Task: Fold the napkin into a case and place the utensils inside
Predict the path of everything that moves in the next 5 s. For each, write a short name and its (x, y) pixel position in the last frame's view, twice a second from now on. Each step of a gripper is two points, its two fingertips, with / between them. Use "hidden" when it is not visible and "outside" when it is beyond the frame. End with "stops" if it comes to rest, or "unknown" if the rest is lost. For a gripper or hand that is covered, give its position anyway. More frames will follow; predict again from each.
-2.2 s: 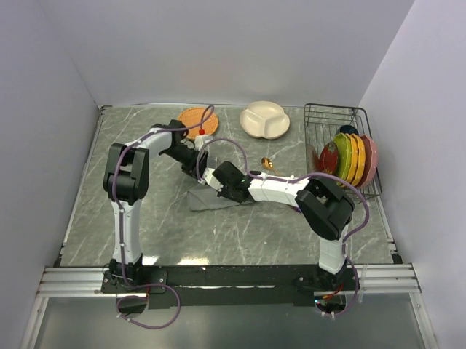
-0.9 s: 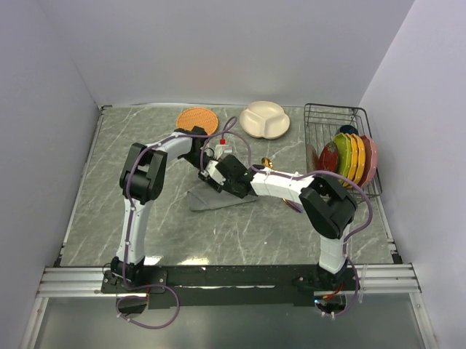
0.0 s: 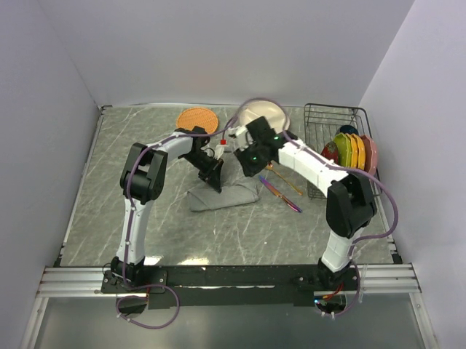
robot's right gripper: (245, 175)/(250, 171) (245, 187)/(247, 186) (244, 194)/(246, 194) (246, 177)/(250, 177) (247, 187)/(252, 186) (241, 194)/(243, 192) (243, 196)/(244, 195) (244, 193)/(245, 191) (250, 179)/(261, 168) (259, 185)/(272, 175) (246, 171)/(256, 160)

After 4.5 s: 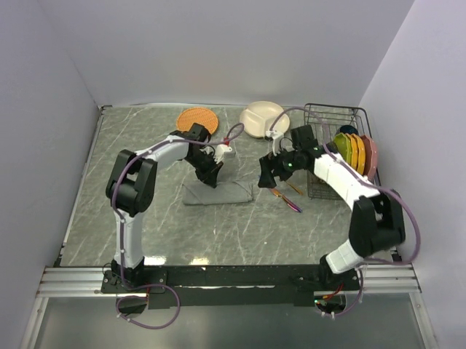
grey cloth napkin: (218, 193) (219, 192) (219, 192) (220, 192) (221, 191) (221, 190) (221, 190) (220, 190) (213, 188) (206, 189) (205, 195)
robot's left gripper: (216, 187)/(216, 187) (218, 184)/(218, 184) (218, 185)/(218, 185) (219, 184)/(219, 184) (219, 184)/(219, 184) (219, 183)/(219, 183) (219, 183)/(219, 183) (217, 177)/(218, 185) (181, 142)/(189, 153) (154, 157)/(165, 162) (155, 169)/(165, 174)
robot's right gripper: (259, 185)/(271, 175) (245, 172)/(254, 160) (234, 179)/(240, 168) (230, 184)/(235, 174) (227, 180)/(233, 171) (228, 186)/(232, 178) (229, 190)/(232, 184) (230, 186)/(230, 186) (228, 181)/(228, 181) (222, 193)/(222, 193) (221, 208)/(220, 191)

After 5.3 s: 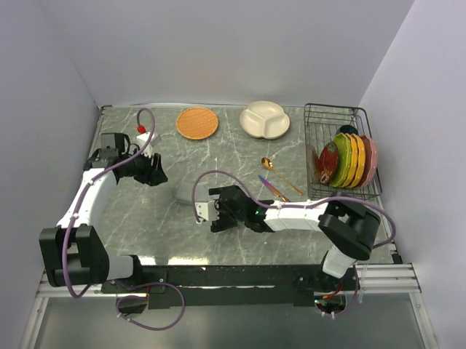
grey cloth napkin: (205, 196) (212, 198) (213, 200) (213, 201) (214, 201) (211, 191) stops
robot's left gripper: (158, 175)/(167, 179) (177, 189)/(182, 191) (183, 200)/(186, 201) (172, 184)/(178, 186) (179, 199)/(185, 201) (195, 170)/(201, 173) (172, 151)/(182, 154) (156, 125)/(172, 132) (161, 133)/(175, 138) stops
robot's right gripper: (221, 215)/(220, 192) (234, 185)/(236, 178) (239, 209)/(240, 203) (234, 214)/(237, 197) (247, 202)/(247, 183) (243, 217)/(239, 199) (230, 222)/(231, 203) (282, 178)/(291, 168) (284, 191)/(291, 184) (280, 199)/(286, 192) (280, 196)/(280, 196)

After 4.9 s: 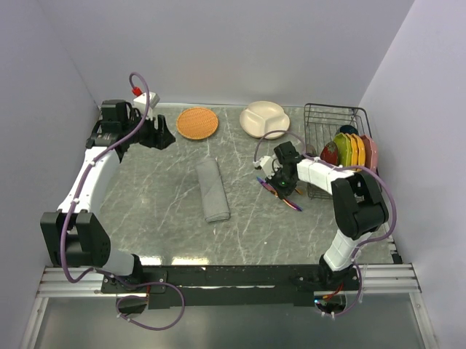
iridescent knife: (279, 194) (249, 144) (225, 125) (184, 173) (177, 180) stops
robot's left gripper: (161, 134)/(175, 139) (165, 121)/(178, 122) (179, 111)/(185, 111) (147, 116)/(159, 114) (165, 160)/(179, 161) (171, 179)/(180, 179) (175, 181)/(182, 182) (174, 182)/(182, 182) (173, 185)/(181, 186) stops
robot's right gripper: (281, 197)/(281, 197) (252, 154)/(252, 154) (231, 122)/(231, 122) (222, 143)/(226, 140) (231, 161)/(242, 154) (236, 170)/(248, 163) (231, 183)/(242, 178) (219, 203)/(231, 199) (214, 209)/(225, 206) (209, 212)/(221, 209) (220, 201)/(233, 198)

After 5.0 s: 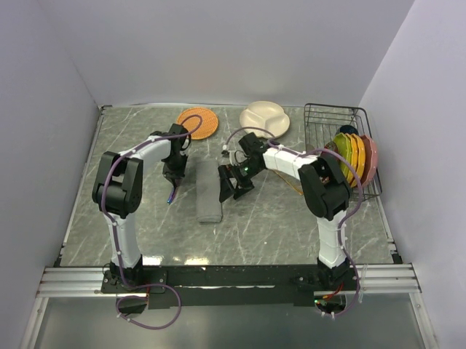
iridescent knife: (176, 180) (183, 158) (201, 164) (200, 172) (199, 180) (199, 183) (197, 183) (197, 183) (198, 186) (199, 190) (200, 192)
robot's left gripper: (177, 185)/(178, 185) (185, 160)/(185, 160) (202, 161)/(202, 161) (203, 169)/(203, 169) (201, 177)/(201, 177) (200, 183)/(200, 183) (197, 182)/(197, 182) (198, 182)/(198, 182) (199, 187)/(199, 187) (201, 192)/(201, 192) (199, 197)/(202, 196)
robot's right gripper: (220, 201)/(233, 198) (224, 189)/(239, 188) (225, 189)/(240, 188) (227, 186)/(242, 186) (228, 186)/(243, 186) (229, 198)/(243, 196) (225, 220)/(227, 215) (212, 235)/(211, 232) (209, 231)/(209, 228) stops

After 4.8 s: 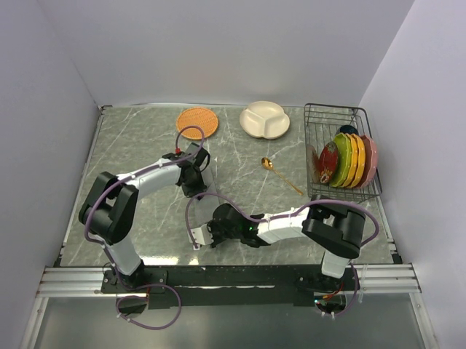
robot's left gripper: (201, 197)/(201, 197) (193, 176)/(201, 174) (191, 169)/(193, 168) (192, 156)/(193, 156) (193, 161)/(193, 161) (193, 165)/(193, 165) (194, 166)/(194, 166) (195, 167)/(195, 167) (174, 128)/(184, 125) (169, 110)/(181, 107) (173, 115)/(184, 113)
robot's right gripper: (209, 228)/(208, 225) (209, 228)/(208, 225) (209, 228)/(208, 225) (209, 228)/(208, 225) (208, 228)/(208, 225) (208, 228)/(207, 224) (207, 227)/(207, 224) (207, 227)/(206, 223) (216, 226)/(214, 213) (258, 181)/(266, 173) (278, 175)/(285, 170)

